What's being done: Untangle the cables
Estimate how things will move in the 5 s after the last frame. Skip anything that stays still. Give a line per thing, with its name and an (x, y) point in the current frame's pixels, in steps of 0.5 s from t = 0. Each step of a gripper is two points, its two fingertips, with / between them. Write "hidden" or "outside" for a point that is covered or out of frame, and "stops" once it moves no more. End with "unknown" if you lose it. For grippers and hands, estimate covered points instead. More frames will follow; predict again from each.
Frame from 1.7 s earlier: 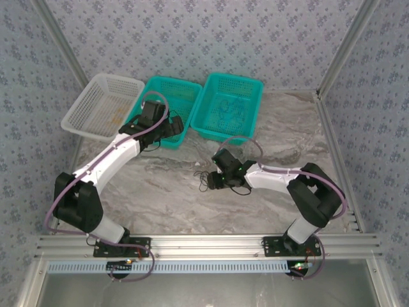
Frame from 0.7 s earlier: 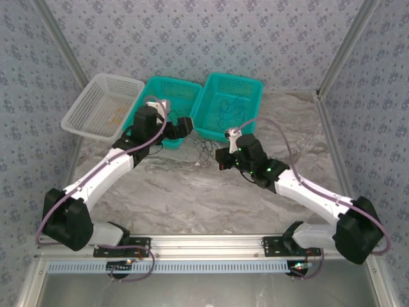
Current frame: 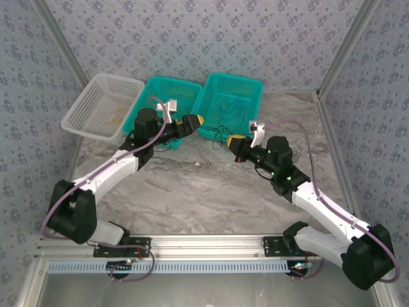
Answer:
thin black cable: (219, 135) (217, 135) (213, 137) (207, 141) (205, 145) (204, 148) (193, 152) (181, 157) (209, 177) (224, 192) (224, 195)
robot's left gripper: (193, 125)/(202, 120) (202, 131)/(206, 119) (207, 125)/(207, 125) (174, 117)/(174, 117) (143, 124)/(143, 124) (129, 121)/(129, 121) (166, 124)/(166, 124) (175, 137)/(175, 137) (217, 149)/(217, 149) (217, 173)/(217, 173) (217, 172)/(217, 172)
robot's right gripper: (228, 138)/(229, 138) (227, 135)/(228, 135) (223, 137)/(223, 137) (236, 151)/(237, 150) (254, 153)/(255, 153) (246, 154)/(246, 154) (238, 163)/(247, 162) (223, 172)/(233, 170) (247, 147)/(267, 150) (237, 172)/(249, 172) (235, 179)/(242, 180)

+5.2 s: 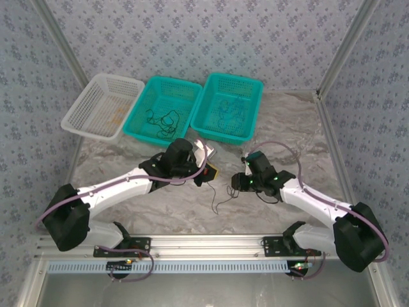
thin black cable: (224, 195) (224, 195) (224, 195) (223, 195) (222, 194) (222, 191) (223, 188) (224, 187) (212, 166) (194, 145) (173, 122)
robot's left gripper: (218, 172)/(218, 172) (217, 173)/(217, 173) (218, 172)/(218, 172) (219, 172)/(219, 172) (219, 173)/(219, 173) (218, 172)/(218, 172) (219, 173)/(219, 173) (219, 172)/(219, 172) (187, 153)/(187, 153) (121, 128)/(121, 128) (115, 73)/(115, 73)
robot's right gripper: (233, 182)/(239, 183) (226, 188)/(231, 189) (230, 188)/(234, 188) (231, 193)/(236, 193) (227, 188)/(234, 189) (227, 182)/(235, 184) (229, 175)/(234, 177) (233, 173)/(234, 174) (243, 155)/(244, 156) (285, 159)/(288, 163) (272, 152)/(288, 165)

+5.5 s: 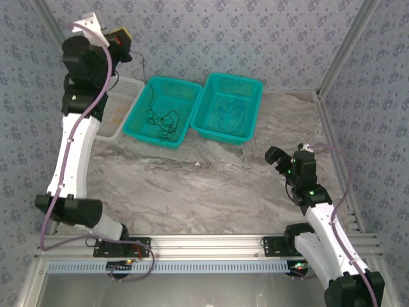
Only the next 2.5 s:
thin black cable: (151, 100) (158, 110) (165, 121) (168, 125) stops
robot's left gripper: (124, 30)/(124, 30) (145, 51)/(145, 51) (141, 91)/(161, 85) (100, 136)/(124, 127) (101, 161)/(122, 153) (117, 152)/(138, 149)
robot's right gripper: (271, 150)/(289, 163) (272, 150)/(289, 163) (271, 153)/(290, 165) (285, 152)/(306, 163) (282, 152)/(303, 158) (269, 148)/(290, 149)

